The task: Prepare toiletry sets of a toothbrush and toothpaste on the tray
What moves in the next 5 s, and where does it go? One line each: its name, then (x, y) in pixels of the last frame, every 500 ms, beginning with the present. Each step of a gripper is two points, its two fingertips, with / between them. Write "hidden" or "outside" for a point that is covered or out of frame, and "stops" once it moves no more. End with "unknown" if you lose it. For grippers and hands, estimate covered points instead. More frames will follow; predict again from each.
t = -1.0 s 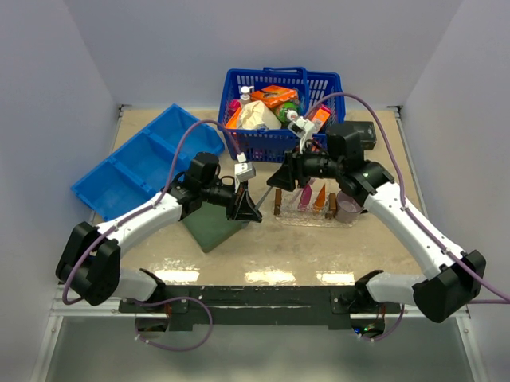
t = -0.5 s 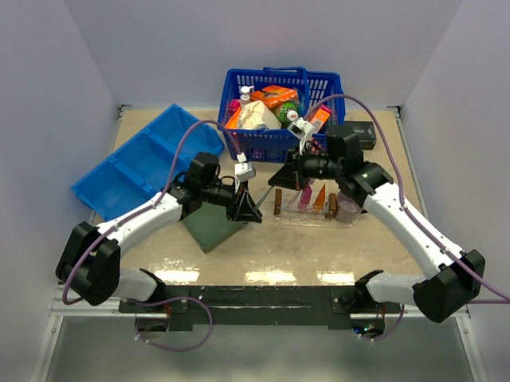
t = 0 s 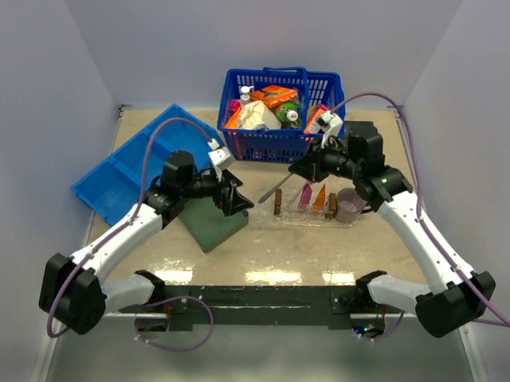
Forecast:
gray toothbrush: (276, 187) (306, 178) (304, 187) (302, 189) (300, 190) (299, 192) (299, 193) stops
robot's left gripper: (243, 185)/(254, 204) (225, 168)/(243, 186) stops
robot's right gripper: (290, 167)/(291, 167) (319, 161)/(320, 161) (317, 169)/(317, 168) (314, 170)/(314, 170) (311, 173)/(312, 173) (308, 176)/(308, 176) (307, 178)/(308, 178) (306, 181)/(307, 181) (305, 184)/(308, 183) (304, 186)/(310, 184) (301, 186)/(313, 184)

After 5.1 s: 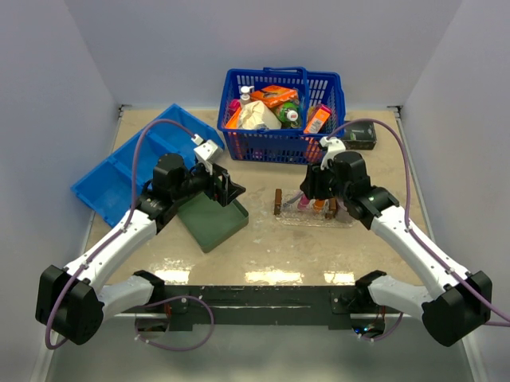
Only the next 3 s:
robot's left gripper: (227, 171)/(245, 188) (227, 172)/(245, 188) (227, 172)/(245, 189) (227, 172)/(245, 188) (199, 160)/(224, 169) (172, 153)/(201, 156) (170, 154)/(199, 157)
robot's right gripper: (301, 186)/(313, 184) (301, 187)/(313, 185) (301, 185)/(313, 182) (298, 181)/(316, 177) (317, 163)/(338, 163) (339, 152)/(361, 155) (341, 153)/(364, 155)

